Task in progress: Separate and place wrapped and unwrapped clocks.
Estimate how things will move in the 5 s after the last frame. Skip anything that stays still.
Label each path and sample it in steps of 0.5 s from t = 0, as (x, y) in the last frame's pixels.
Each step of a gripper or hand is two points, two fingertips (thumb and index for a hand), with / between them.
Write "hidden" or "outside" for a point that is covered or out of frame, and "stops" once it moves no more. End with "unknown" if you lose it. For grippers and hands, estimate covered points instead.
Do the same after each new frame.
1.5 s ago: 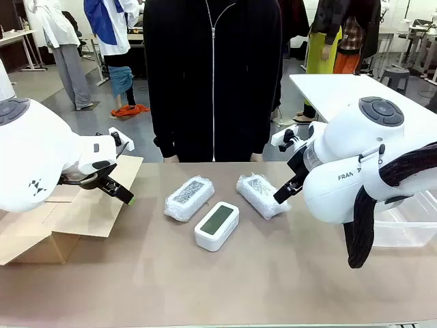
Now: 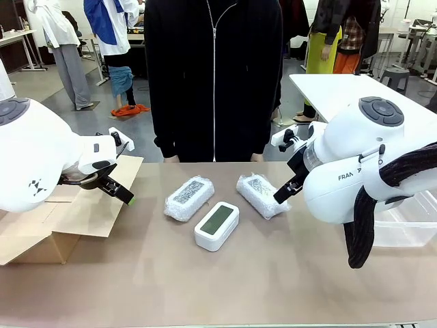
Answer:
hand on the left: (178, 169)/(172, 175) (178, 169)/(172, 175) (178, 169)/(173, 175) (178, 169)/(173, 175) (178, 169)/(172, 174) (184, 155)/(175, 165) (195, 133)/(180, 151) (198, 124)/(182, 147) (197, 124)/(183, 150) (201, 125)/(185, 151) (202, 124)/(187, 151)
robot's left gripper: (130, 202)/(108, 188) (124, 188)/(101, 172) (83, 177)/(68, 156) (69, 174)/(58, 152) (71, 165)/(62, 143) (73, 161)/(64, 139) (73, 162)/(64, 140) (73, 162)/(64, 140) (73, 162)/(64, 140) (75, 161)/(65, 140) (152, 143)/(125, 137)
robot's right gripper: (289, 190)/(268, 206) (288, 176)/(267, 193) (311, 151)/(301, 173) (333, 128)/(326, 153) (340, 129)/(335, 153) stops

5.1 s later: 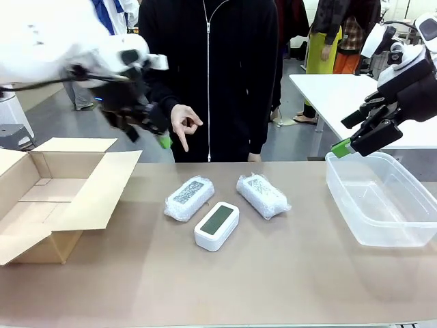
bubble-wrapped white clock: (189, 198) (189, 198) (189, 198) (189, 198) (189, 198) (189, 198) (189, 198) (185, 192) (175, 178) (165, 165) (155, 161)
robot's left gripper: (170, 147)/(141, 142) (195, 161)/(169, 156) (202, 173)/(176, 166) (206, 190)/(183, 181) (204, 190)/(181, 180) (204, 195)/(181, 185) (205, 200)/(182, 189) (199, 199)/(186, 193) (198, 192)/(178, 184) (182, 160)/(158, 151) (174, 156)/(148, 148)

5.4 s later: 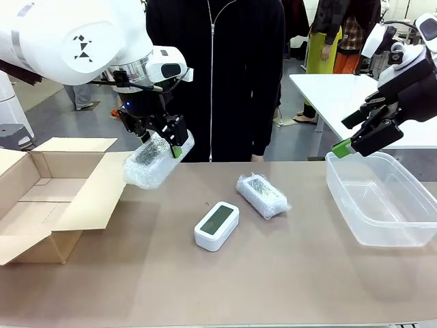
bubble-wrapped white clock: (158, 159) (158, 158) (158, 158) (113, 156) (59, 162) (61, 179) (63, 196) stops
robot's left gripper: (177, 155)/(151, 146) (176, 154)/(150, 146) (177, 154)/(150, 146) (128, 144)/(99, 141) (72, 159)/(44, 157) (71, 180)/(47, 176) (72, 186)/(43, 183) (68, 185)/(37, 182) (42, 157)/(5, 155) (32, 150)/outside (31, 147)/outside

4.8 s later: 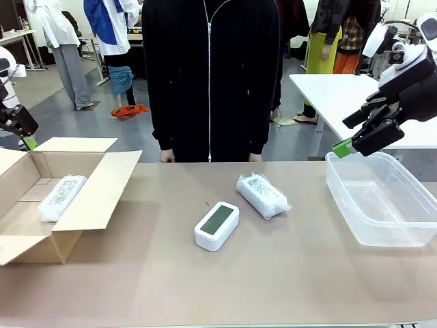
hand on the right: (250, 166)/(255, 172) (250, 166)/(255, 172) (250, 166)/(255, 172) (250, 166)/(255, 172) (250, 166)/(256, 172) (251, 166)/(256, 172) (251, 166)/(256, 172) (254, 126)/(261, 133) (233, 125)/(253, 147) (228, 128)/(249, 153) (227, 127)/(247, 154)
robot's left gripper: (31, 148)/outside (31, 147)/outside (31, 147)/outside (35, 146)/outside (123, 135)/(101, 125) (137, 147)/(122, 133) stops

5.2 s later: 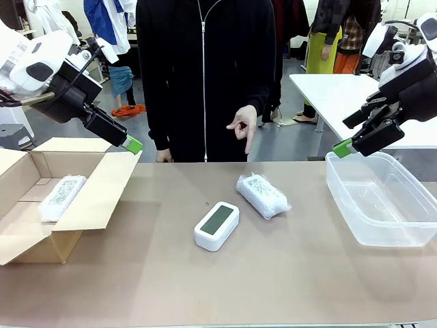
hand on the right: (227, 127)/(247, 154) (229, 128)/(248, 154) (231, 128)/(250, 153) (232, 127)/(251, 153) (236, 128)/(253, 154) stops
robot's left gripper: (138, 149)/(125, 134) (177, 144)/(169, 127) (242, 166)/(238, 150) (251, 168)/(246, 151) (252, 172)/(244, 156) (252, 172)/(244, 157) (252, 173)/(243, 158) (253, 174)/(238, 161) stops

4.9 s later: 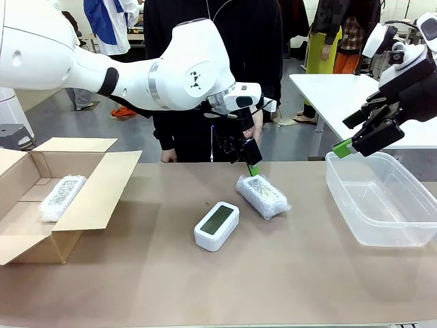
bubble-wrapped white clock: (263, 196) (263, 196) (263, 196) (263, 196) (263, 196) (263, 196) (263, 196) (263, 196) (263, 196) (260, 192) (254, 180)
robot's left gripper: (256, 174)/(237, 162) (262, 175)/(234, 167) (279, 159)/(247, 165) (274, 180)/(245, 185) (276, 178)/(246, 184) (278, 181)/(249, 190) (279, 186)/(252, 197) (277, 189)/(251, 199) (276, 190)/(251, 200) (273, 192)/(254, 200) (271, 192)/(258, 198)

